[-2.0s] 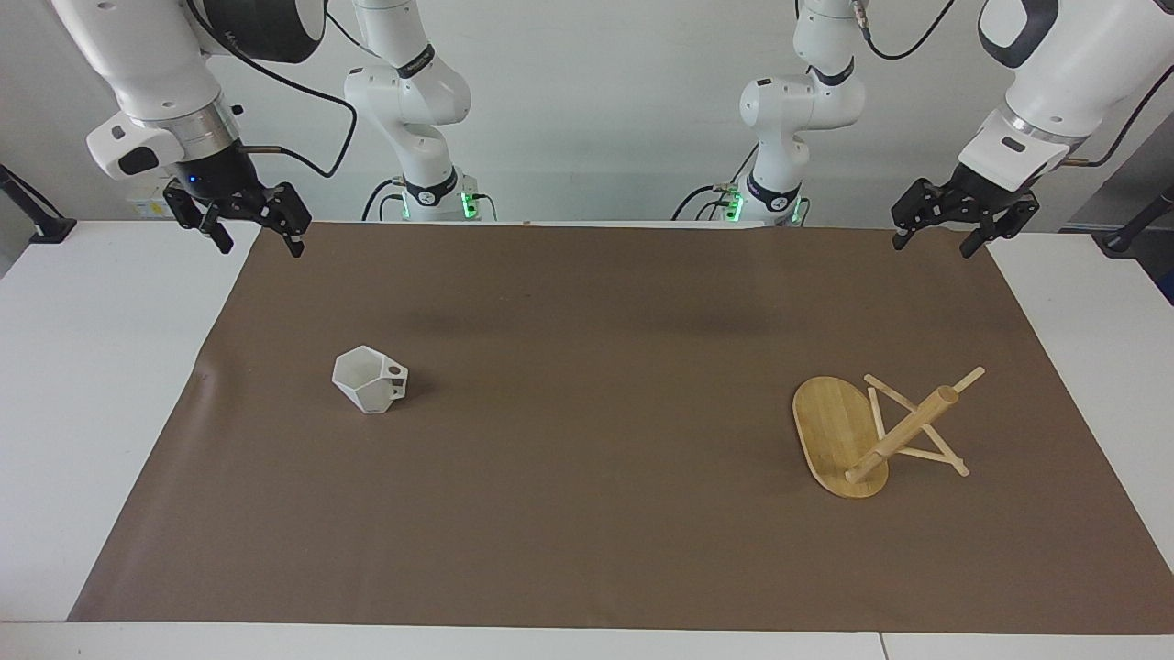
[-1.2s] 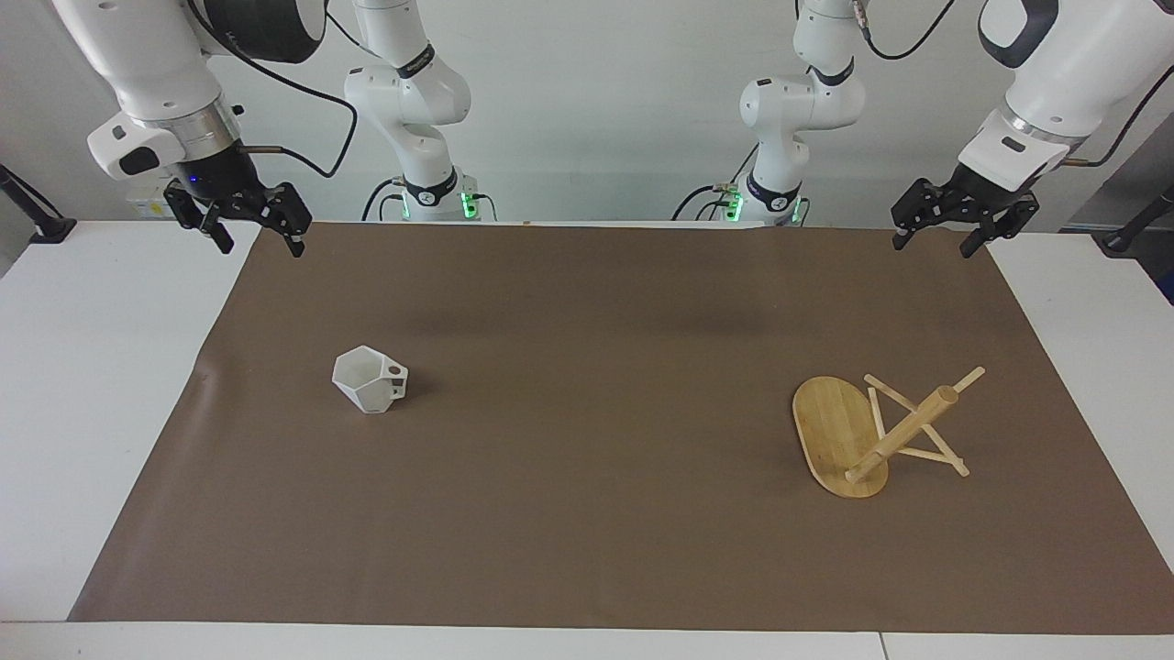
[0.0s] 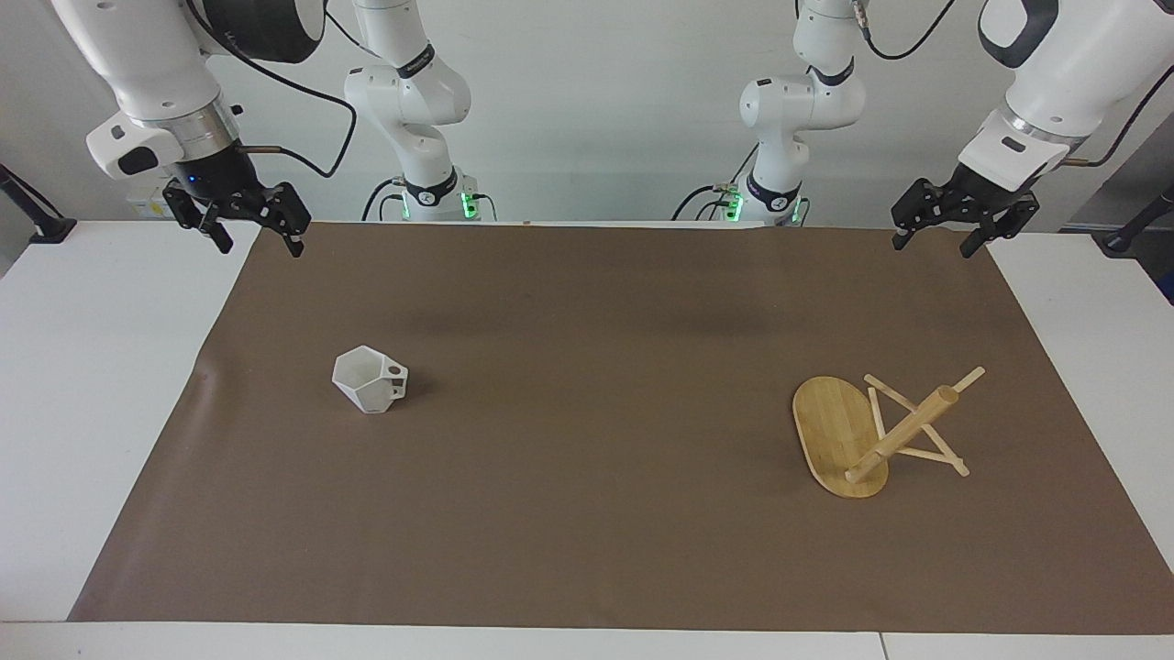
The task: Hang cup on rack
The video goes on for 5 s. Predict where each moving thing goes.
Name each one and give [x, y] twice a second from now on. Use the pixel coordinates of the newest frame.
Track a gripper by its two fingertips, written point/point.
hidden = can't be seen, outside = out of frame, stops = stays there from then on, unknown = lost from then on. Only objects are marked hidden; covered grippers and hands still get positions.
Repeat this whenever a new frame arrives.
robot's right gripper: [230, 249]/[296, 252] [230, 249]/[296, 253] [244, 273]/[307, 276] [257, 303]/[317, 307] [273, 344]/[330, 347] [291, 371]/[346, 373] [305, 373]/[357, 374] [305, 372]/[357, 373] [310, 375]/[349, 376] [317, 377]/[342, 377] [330, 378]/[335, 378]

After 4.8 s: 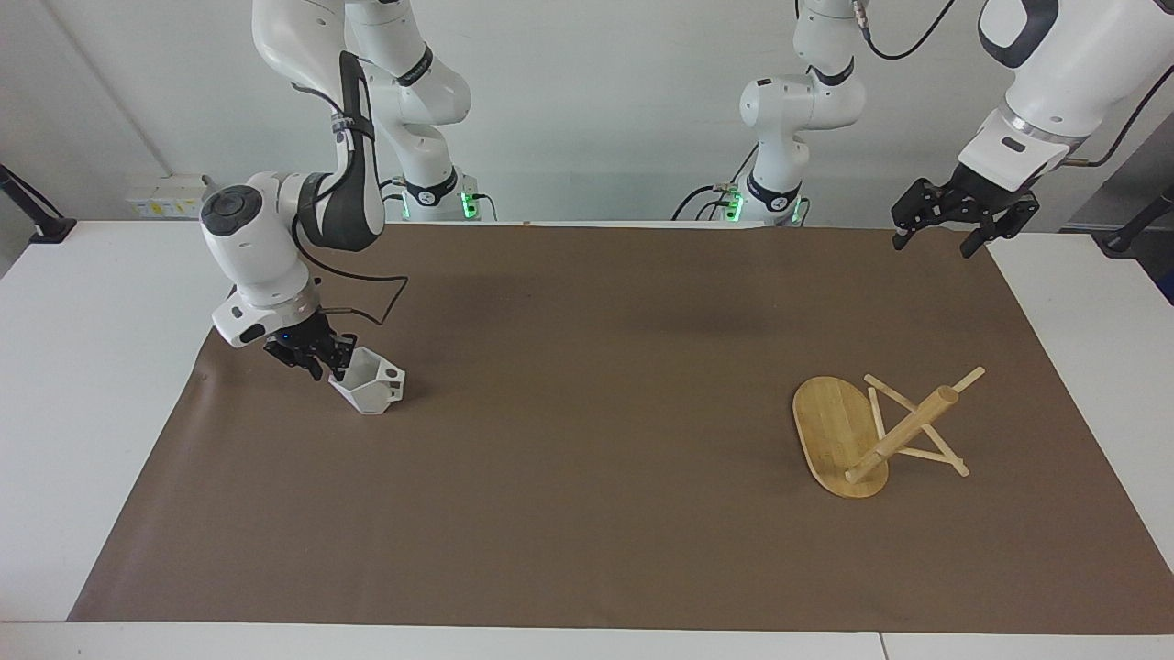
white hexagonal cup: [365, 381] [363, 381] [360, 380] [349, 368] [321, 323] [342, 287] [382, 255] [448, 229] [518, 211] [581, 205] [641, 203]
robot's left gripper: [901, 244]/[965, 250] [901, 244]/[965, 250] [901, 244]/[965, 250] [901, 244]/[965, 250] [901, 244]/[965, 250] [913, 246]/[976, 250] [916, 246]/[979, 250] [876, 232]/[933, 227] [786, 220]/[828, 201] [752, 217]/[770, 184] [735, 230]/[727, 187]
robot's right gripper: [322, 377]/[341, 378] [333, 376]/[335, 376] [331, 377]/[333, 377] [312, 360]/[315, 360] [289, 319]/[291, 319] [278, 278]/[281, 278] [343, 252]/[345, 251] [413, 230]/[415, 230] [483, 214]/[485, 213] [553, 206]/[555, 205] [619, 206]/[621, 205]

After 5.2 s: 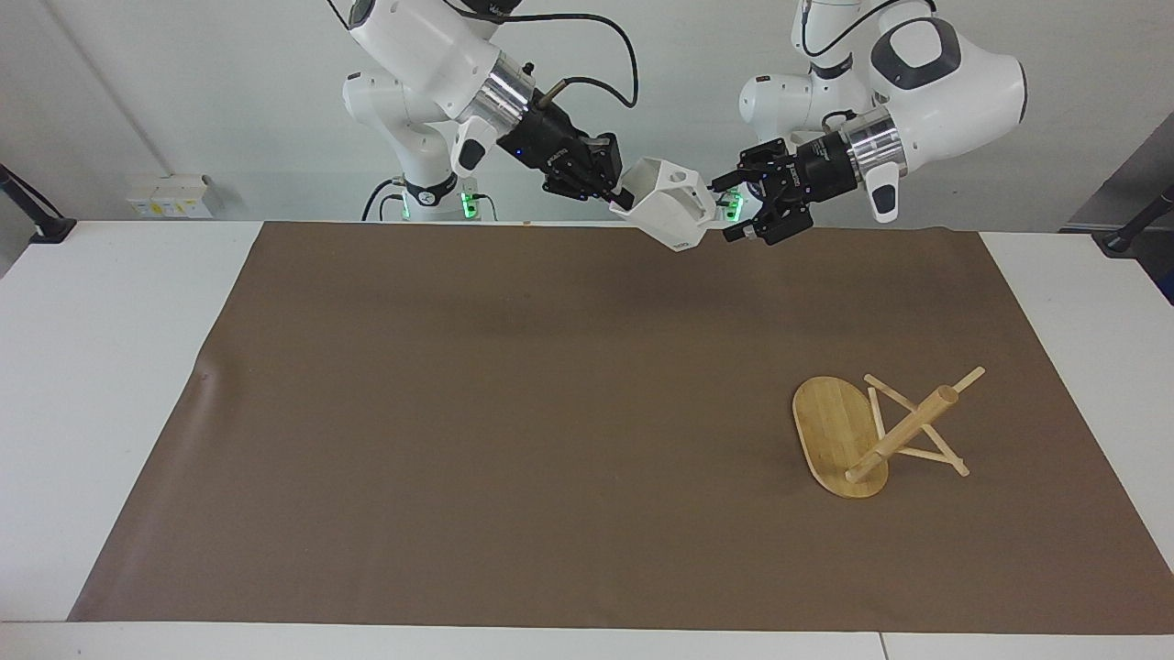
white hexagonal cup: [666, 203] [672, 203] [678, 200] [674, 200] [669, 201] [669, 205] [692, 233] [736, 282] [782, 329] [810, 362] [821, 380]
robot's left gripper: [727, 235]/[716, 189] [735, 246]/[715, 197] [707, 242]/[690, 194] [696, 239]/[684, 201] [693, 238]/[682, 202] [692, 238]/[681, 203] [722, 261]/[708, 225] [773, 299]/[748, 264] [824, 333]/[789, 304] [842, 359]/[803, 335] [849, 372]/[808, 350]
robot's right gripper: [628, 206]/[630, 205] [632, 206]/[634, 205] [639, 202]/[641, 201] [637, 203]/[638, 203] [634, 203]/[638, 202] [614, 206]/[654, 188] [608, 207]/[655, 183] [587, 226]/[638, 194] [539, 258]/[594, 224] [467, 288]/[522, 252] [394, 307]/[453, 272]

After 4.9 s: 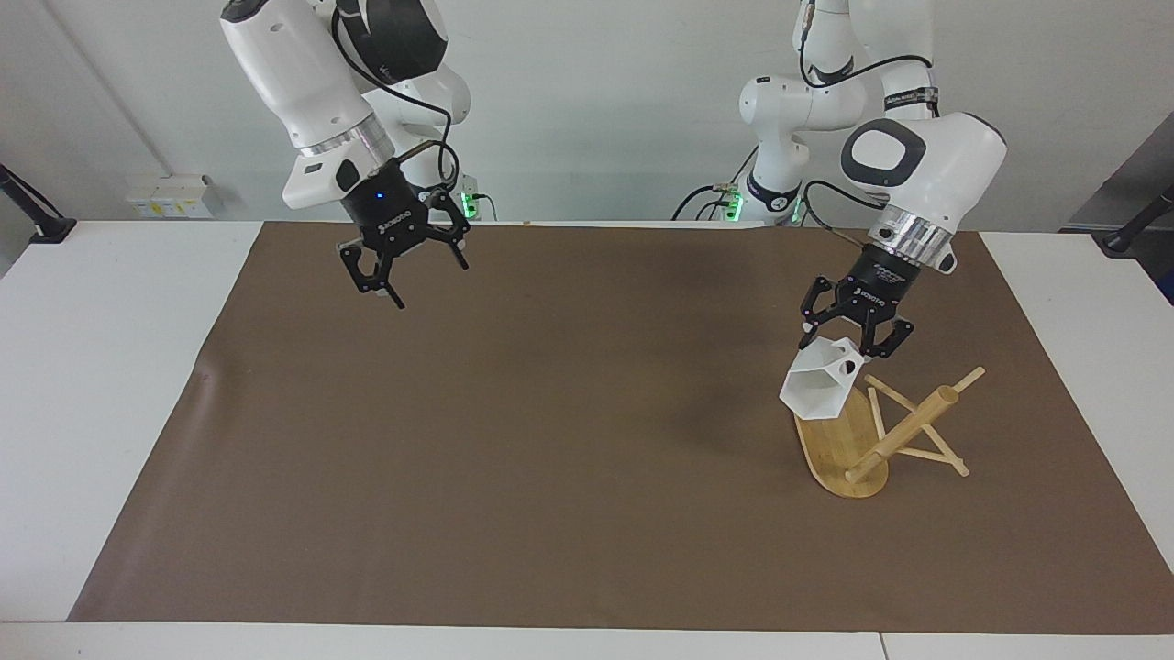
white hexagonal cup: [820, 379] [831, 383] [845, 390] [857, 398] [865, 404] [873, 420] stops
robot's left gripper: [847, 371]/[806, 349] [855, 375]/[813, 354] [864, 380]/[822, 362] [871, 385]/[830, 370] [877, 389]/[835, 374] [910, 387]/[852, 368] [927, 364]/[863, 338] [940, 348]/[879, 315] [928, 349]/[898, 312] [894, 337]/[909, 311] [876, 311]/[924, 300]
robot's right gripper: [404, 305]/[462, 269] [345, 312]/[408, 281] [318, 294]/[383, 269] [305, 280]/[370, 262] [286, 257]/[352, 244] [270, 250]/[337, 239] [250, 246]/[317, 238] [218, 240]/[284, 238] [207, 241]/[272, 242] stops

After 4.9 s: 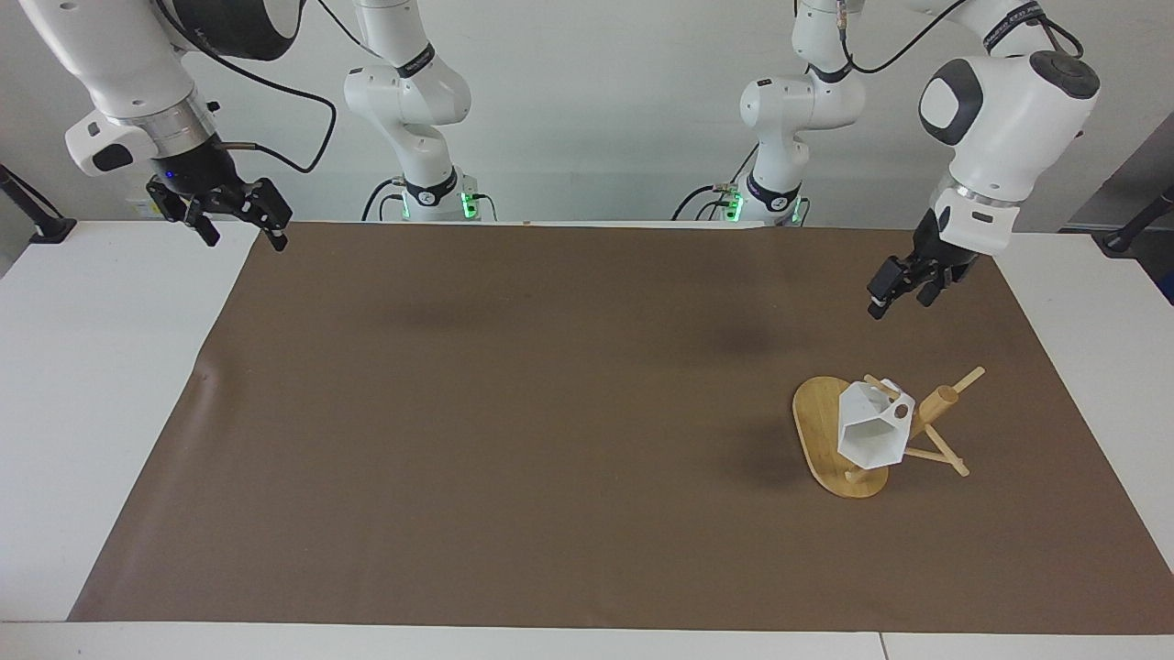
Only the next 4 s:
robot's left gripper: [878, 314]/[923, 302] [870, 284]/[929, 286] [890, 268]/[953, 271] [903, 258]/[966, 260] [893, 255]/[958, 259] [897, 254]/[962, 257] [897, 253]/[961, 257] [899, 252]/[963, 255] [890, 243]/[954, 247]

